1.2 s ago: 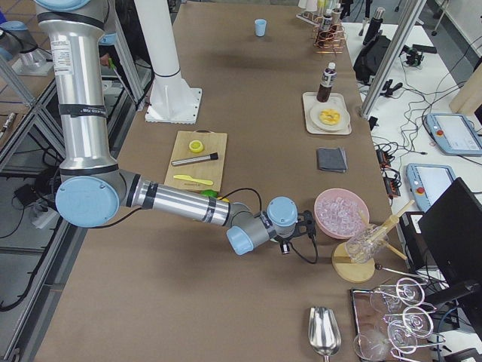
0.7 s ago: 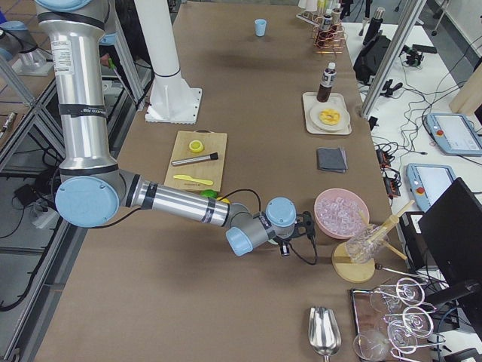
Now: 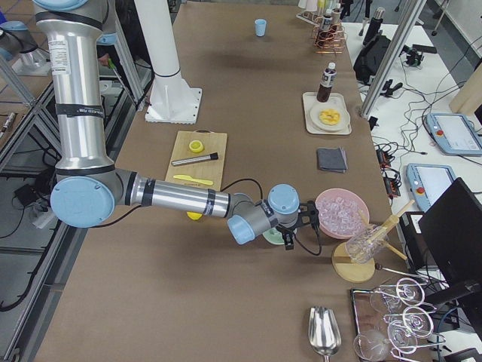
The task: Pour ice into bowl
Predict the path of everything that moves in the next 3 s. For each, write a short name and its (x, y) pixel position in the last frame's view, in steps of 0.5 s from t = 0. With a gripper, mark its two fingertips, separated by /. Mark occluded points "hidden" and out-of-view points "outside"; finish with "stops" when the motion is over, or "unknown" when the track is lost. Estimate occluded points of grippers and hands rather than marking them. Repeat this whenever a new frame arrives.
robot's right gripper: (290, 215)/(293, 236) (294, 192)/(295, 216) (293, 173)/(293, 196) (289, 162)/(289, 184) (296, 188)/(298, 210) (298, 197)/(301, 219) (299, 198)/(301, 220)

